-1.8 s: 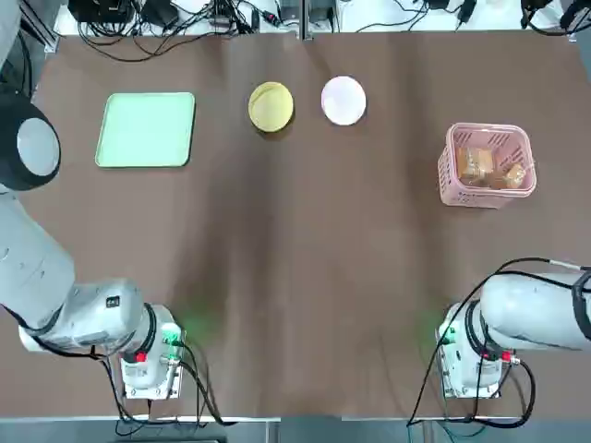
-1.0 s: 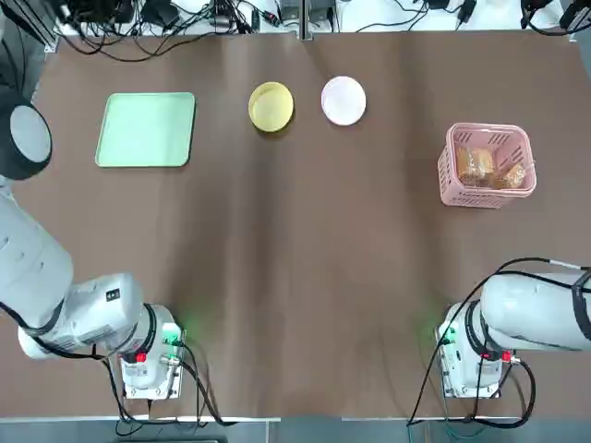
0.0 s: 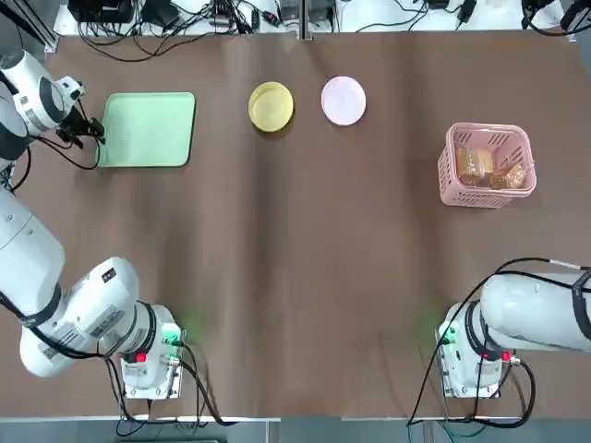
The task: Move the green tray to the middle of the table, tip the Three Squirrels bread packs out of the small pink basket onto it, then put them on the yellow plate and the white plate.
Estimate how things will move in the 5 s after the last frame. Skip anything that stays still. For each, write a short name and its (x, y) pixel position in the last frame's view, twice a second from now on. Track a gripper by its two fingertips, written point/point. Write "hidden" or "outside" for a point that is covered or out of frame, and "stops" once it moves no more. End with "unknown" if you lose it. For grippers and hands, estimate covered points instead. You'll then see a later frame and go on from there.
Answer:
green tray: (146, 129) (146, 129) (146, 129) (146, 147) (146, 165) (146, 183) (171, 190) (209, 182) (252, 174) (289, 179) (309, 186)
left gripper: (105, 139)/(82, 148) (103, 143)/(91, 150) (102, 143)/(99, 147) (102, 161)/(98, 165) (101, 179)/(97, 182) (100, 197)/(96, 200) (124, 189)/(120, 192) (162, 179)/(158, 183) (205, 176)/(201, 179) (242, 178)/(239, 182) (262, 182)/(257, 185)

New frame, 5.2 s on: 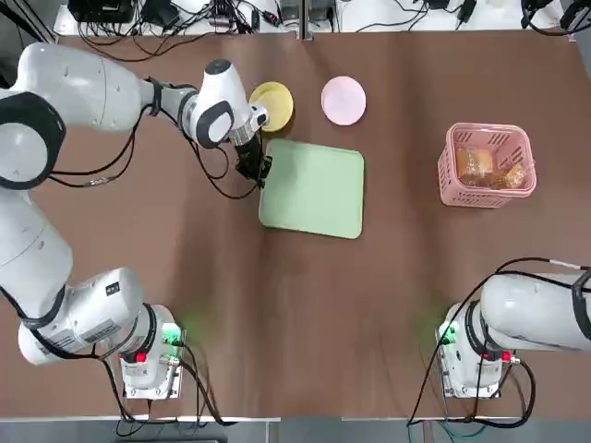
pink basket: (487, 165) (487, 165) (487, 165) (487, 165) (487, 165) (487, 165) (487, 165) (487, 165) (487, 165) (487, 164) (481, 149)
wrapped bread pack: (481, 162) (481, 162) (481, 162) (481, 162) (481, 162) (481, 162) (481, 162) (481, 162) (481, 162) (481, 162) (477, 146)
wrapped bread pack: (513, 176) (513, 176) (513, 176) (513, 176) (513, 176) (513, 176) (513, 176) (513, 176) (513, 176) (513, 176) (508, 163)
wrapped bread pack: (495, 181) (495, 181) (495, 181) (495, 181) (495, 181) (495, 181) (495, 181) (495, 181) (495, 181) (495, 181) (491, 167)
wrapped bread pack: (465, 163) (465, 163) (465, 163) (465, 163) (465, 163) (465, 163) (465, 163) (465, 163) (465, 163) (465, 163) (465, 149)
left gripper: (265, 183)/(260, 186) (260, 155)/(240, 160) (220, 92)/(195, 102) outside outside outside outside outside outside outside outside
right gripper: (524, 28)/(562, 30) (519, 29)/(557, 30) (499, 44)/(534, 43) (475, 86)/(505, 85) (451, 128)/(477, 128) (440, 150)/(463, 151) (436, 160)/(459, 161) (437, 164)/(458, 166) (444, 163)/(452, 164) (446, 163)/(452, 164) (446, 145)/(452, 146)

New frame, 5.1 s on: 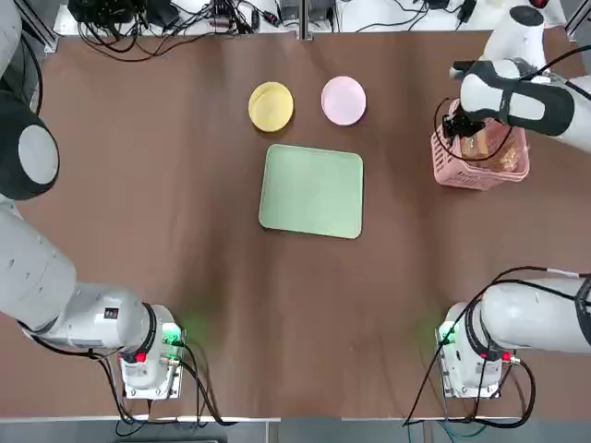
pink basket: (480, 145) (447, 135) (415, 126) (371, 133) (328, 140) (303, 149) (297, 140) (297, 132) (291, 134) (285, 137) (278, 137)
wrapped bread pack: (477, 142) (445, 129) (414, 116) (373, 126) (332, 136) (311, 145) (307, 139) (309, 135) (306, 140) (304, 148) hidden
wrapped bread pack: (507, 160) (475, 151) (442, 142) (397, 154) (352, 166) (325, 175) (318, 170) (319, 164) (312, 167) (306, 170) hidden
wrapped bread pack: (490, 163) (457, 152) (424, 140) (380, 150) (337, 160) (312, 166) (307, 162) hidden hidden hidden hidden
wrapped bread pack: (464, 145) (433, 132) (402, 119) (361, 127) (320, 136) hidden hidden hidden hidden hidden hidden
right gripper: (446, 141)/(452, 142) (415, 121)/(421, 122) (383, 101)/(390, 102) (346, 106)/(352, 107) (309, 111)/(314, 112) (287, 118)/(293, 121) (287, 110)/(292, 113) (292, 100)/(295, 104) (290, 104)/(293, 108) (287, 112)/(291, 117) (284, 117)/(288, 121)

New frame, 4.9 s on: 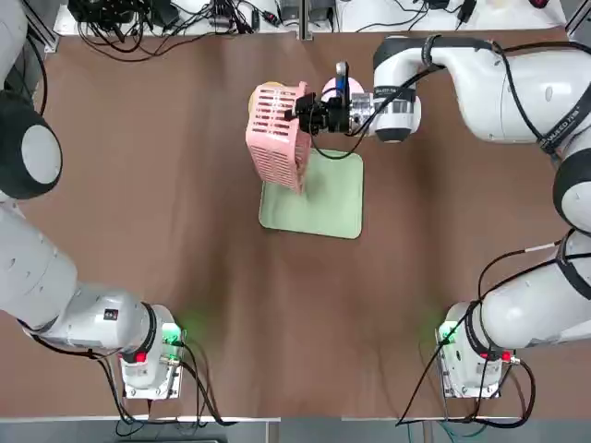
pink basket: (279, 137) (274, 141) (270, 148) (267, 150) (265, 155) (265, 157) (269, 155) (273, 154) (279, 154) (284, 154) (289, 155)
right gripper: (284, 115)/(288, 120) (282, 122)/(286, 127) (279, 127)/(283, 132) (277, 129)/(280, 133) (275, 135)/(279, 140) (275, 137)/(279, 142) (281, 137)/(284, 141) (286, 136)/(289, 140) (297, 139)/(299, 144) (307, 141)/(308, 146) (313, 145)/(315, 150)

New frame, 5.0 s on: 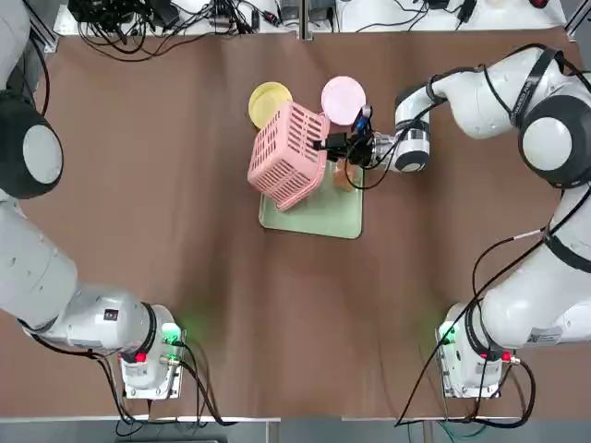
pink basket: (289, 155) (293, 157) (297, 156) (302, 155) (307, 153) (306, 153) (303, 152) (300, 149) (295, 147) (288, 143) (284, 140)
right gripper: (313, 145)/(315, 150) (319, 150)/(321, 154) (324, 150)/(325, 155) (328, 150)/(329, 154) (332, 150)/(333, 154) (330, 150)/(331, 154) (327, 147)/(328, 151) (322, 142)/(323, 147) (316, 138)/(318, 142) (311, 134)/(312, 138) (307, 129)/(309, 134)

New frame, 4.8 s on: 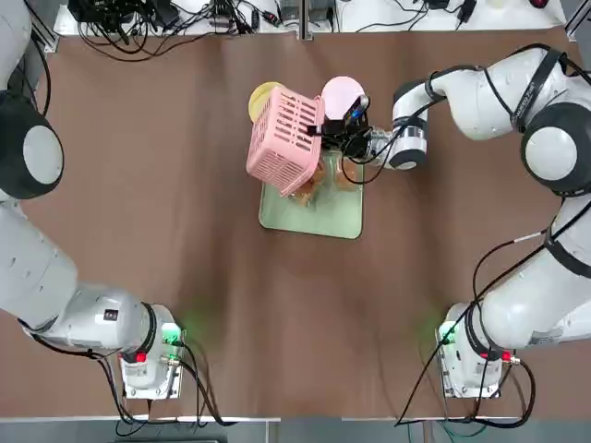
pink basket: (285, 140) (282, 138) (278, 137) (272, 139) (268, 142) (262, 140) (260, 136) (258, 132) (260, 126) (263, 121) (266, 112)
right gripper: (307, 130)/(309, 135) (306, 128)/(307, 133) (301, 127)/(303, 132) (294, 130)/(295, 135) (289, 131)/(291, 136) (284, 130)/(285, 135) (281, 125)/(283, 130) (278, 120)/(280, 125) (279, 115)/(282, 120) (283, 109)/(286, 113) (285, 96)/(288, 101)

